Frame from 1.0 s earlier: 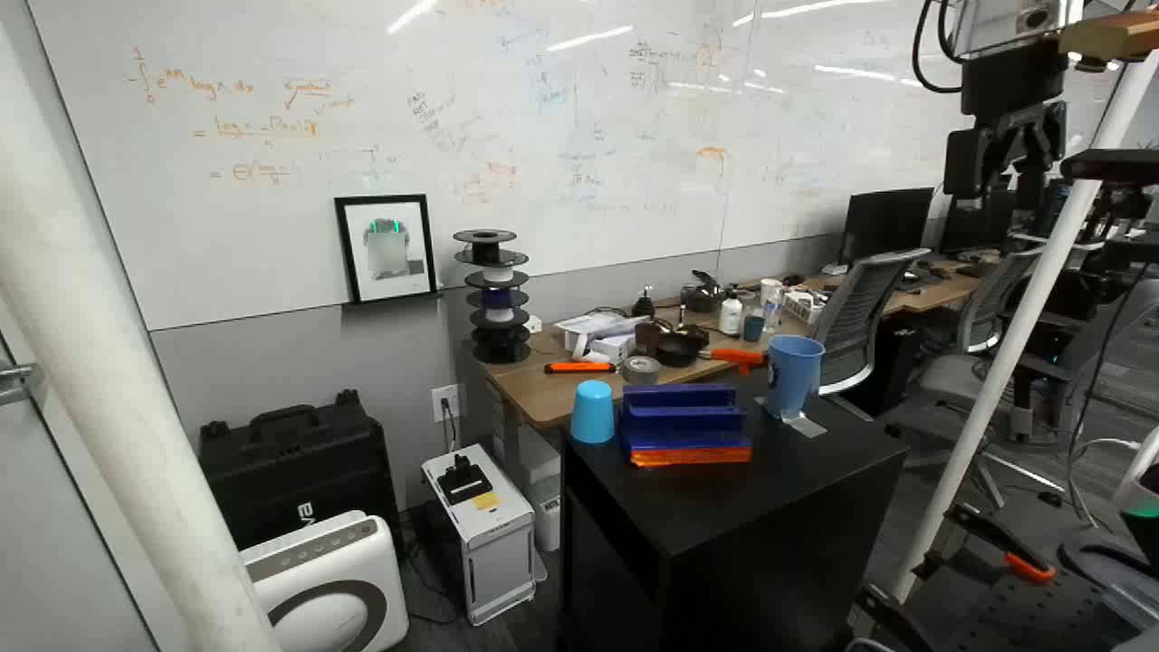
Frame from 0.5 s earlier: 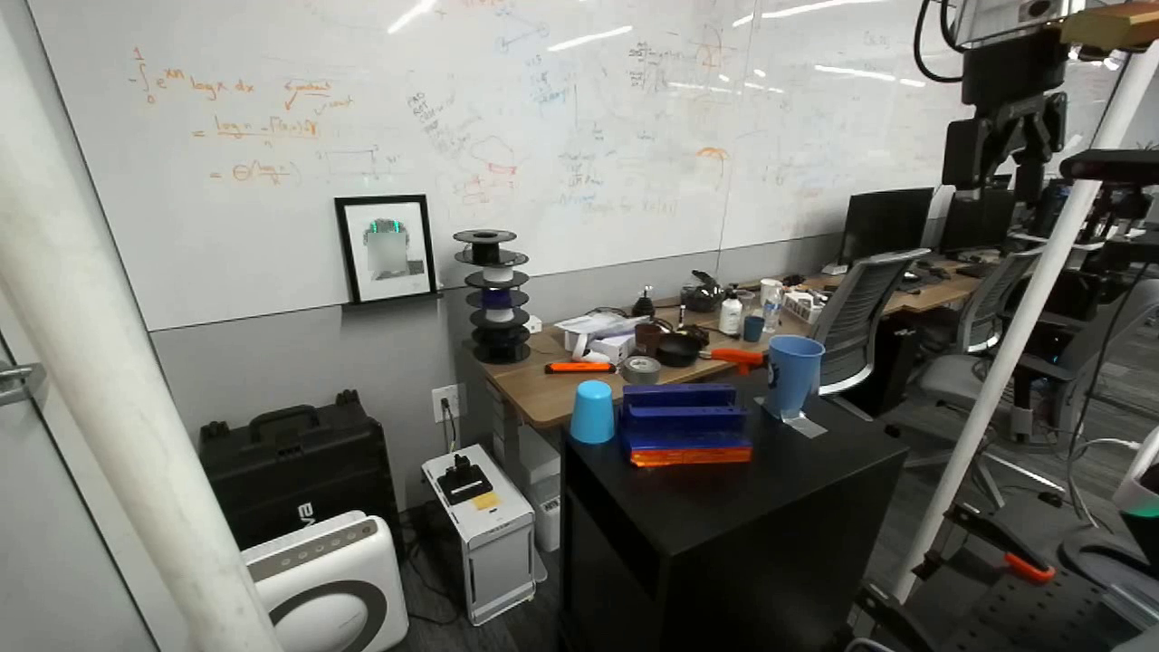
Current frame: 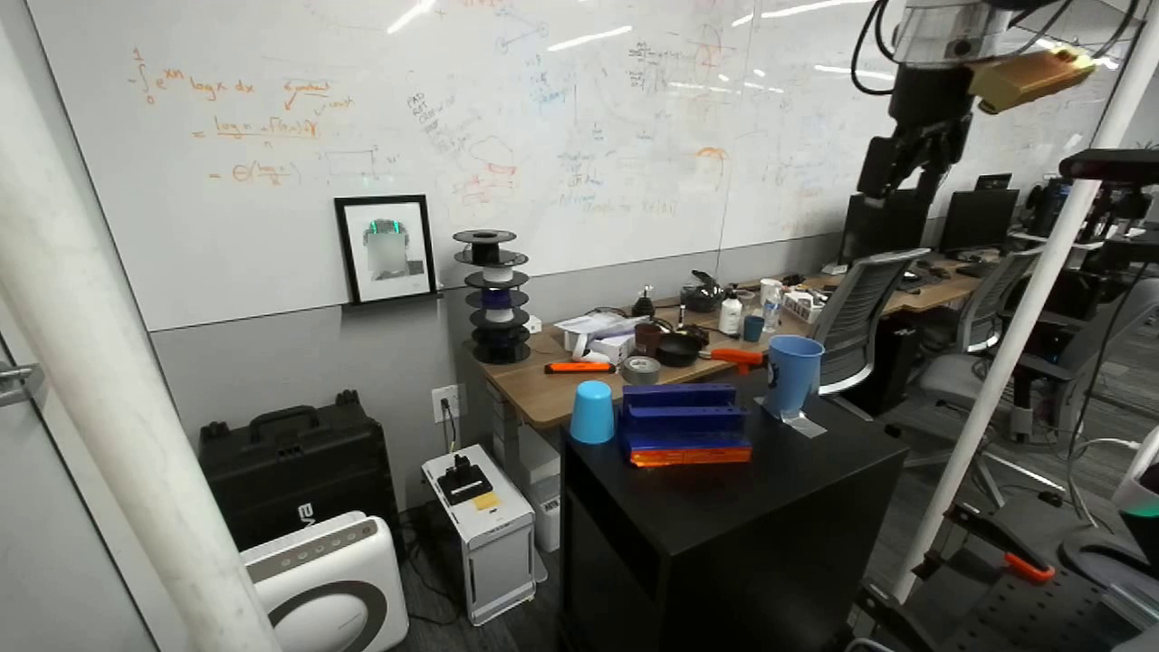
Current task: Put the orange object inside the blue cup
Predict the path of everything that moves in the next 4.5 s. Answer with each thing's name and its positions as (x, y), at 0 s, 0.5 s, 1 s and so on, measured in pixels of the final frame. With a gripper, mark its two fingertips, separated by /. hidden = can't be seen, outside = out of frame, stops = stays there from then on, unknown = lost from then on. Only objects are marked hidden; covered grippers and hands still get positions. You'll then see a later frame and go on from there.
orange T-handle hex key: (739, 369) (739, 369) (739, 369) (740, 370) (741, 366) (748, 335) (787, 267) (821, 243) (803, 286) (784, 329)
gripper: (922, 202)/(878, 224) (784, 267)/(747, 283) (749, 333)/(717, 348) (757, 362)/(728, 376) (741, 372)/(731, 377) (741, 342)/(734, 346) (791, 246)/(784, 250) (818, 237)/(810, 241) (794, 299)/(787, 303) (799, 319)/(779, 328)

